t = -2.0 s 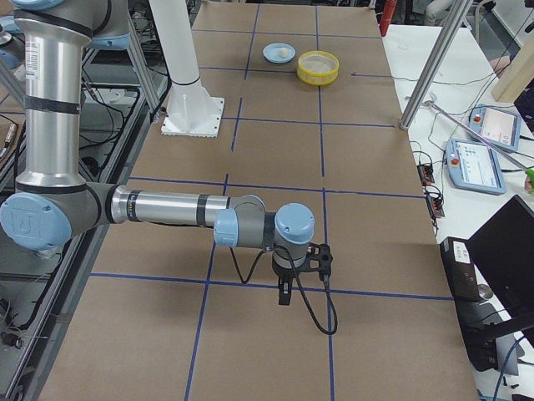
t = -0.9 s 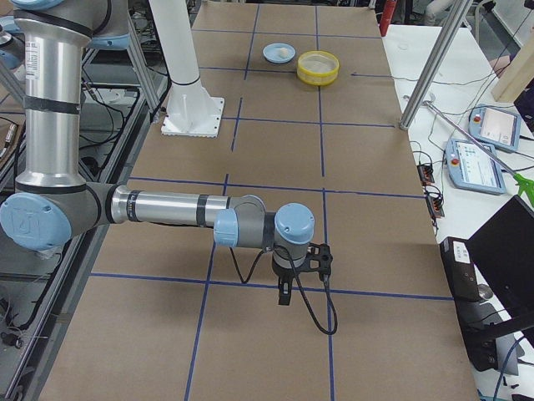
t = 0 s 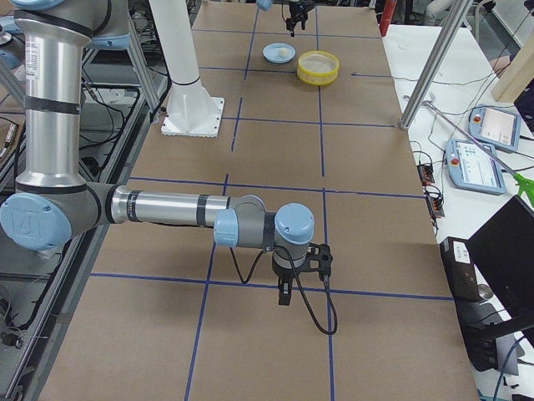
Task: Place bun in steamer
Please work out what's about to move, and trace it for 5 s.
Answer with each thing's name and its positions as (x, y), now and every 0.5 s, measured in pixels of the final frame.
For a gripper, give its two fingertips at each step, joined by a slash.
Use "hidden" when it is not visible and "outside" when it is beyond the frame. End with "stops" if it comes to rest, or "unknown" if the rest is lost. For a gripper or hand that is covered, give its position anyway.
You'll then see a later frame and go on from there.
white bun: (284, 53) (284, 53) (284, 53) (284, 53) (284, 53) (284, 53) (284, 53) (289, 52) (297, 51) (305, 50) (311, 57)
right gripper: (292, 36)/(303, 29) (286, 44)/(297, 37) (280, 51)/(291, 44) (278, 54)/(288, 48) (278, 56)/(287, 49) (279, 57)/(286, 50) (280, 57)/(285, 51) (286, 56)/(289, 51) (294, 55)/(297, 50) (302, 55)/(305, 50) (309, 62)/(311, 57)

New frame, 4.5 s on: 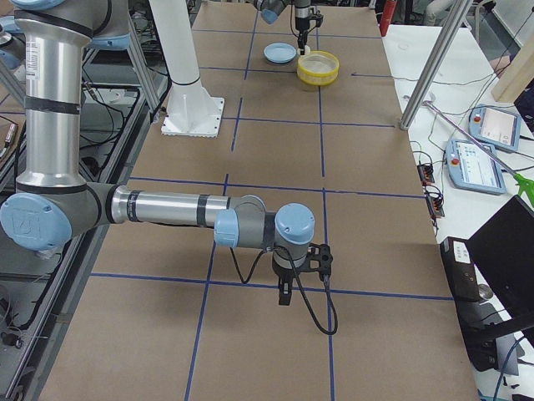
white bun: (305, 50) (311, 57) (318, 64) stops
right gripper: (302, 54)/(305, 49) (309, 61)/(311, 56) (316, 68)/(318, 63) (317, 68)/(318, 63) (318, 68)/(319, 62) (319, 68)/(320, 61) outside outside outside outside outside

